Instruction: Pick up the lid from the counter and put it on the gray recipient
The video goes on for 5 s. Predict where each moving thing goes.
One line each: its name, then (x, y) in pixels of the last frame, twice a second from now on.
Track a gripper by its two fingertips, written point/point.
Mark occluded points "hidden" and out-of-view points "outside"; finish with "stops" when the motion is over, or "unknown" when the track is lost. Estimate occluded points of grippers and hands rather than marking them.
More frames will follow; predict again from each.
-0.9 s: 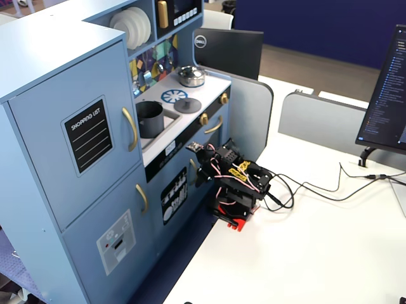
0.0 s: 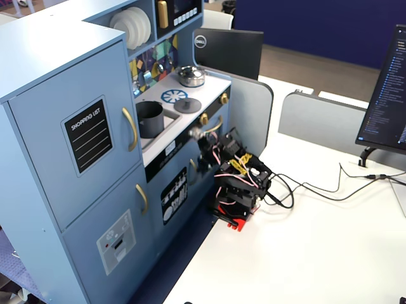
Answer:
gray round lid: (188, 105) (188, 105) (188, 105) (188, 106) (185, 103) (177, 93) (170, 82) (152, 92) (148, 101) (148, 105) (148, 106)
black robot gripper: (199, 176)/(202, 174) (191, 137)/(194, 134) (184, 106)/(188, 102) (180, 105)/(186, 101) (175, 100)/(182, 96) (170, 89)/(175, 86) (165, 78)/(168, 76) (145, 89)/(148, 85) (140, 99)/(142, 95) (140, 102)/(142, 98) (140, 103)/(143, 99)

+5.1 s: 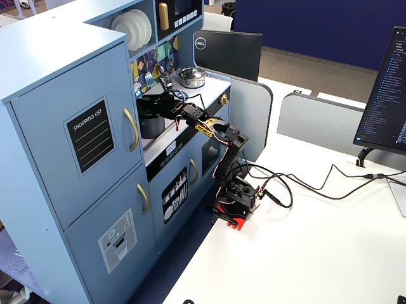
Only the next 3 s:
black robot gripper: (140, 103)/(143, 99) (139, 106)/(143, 101) (139, 109)/(144, 103) (138, 113)/(147, 106) (172, 143)/(177, 139) (189, 167)/(192, 165) (196, 186)/(198, 185)

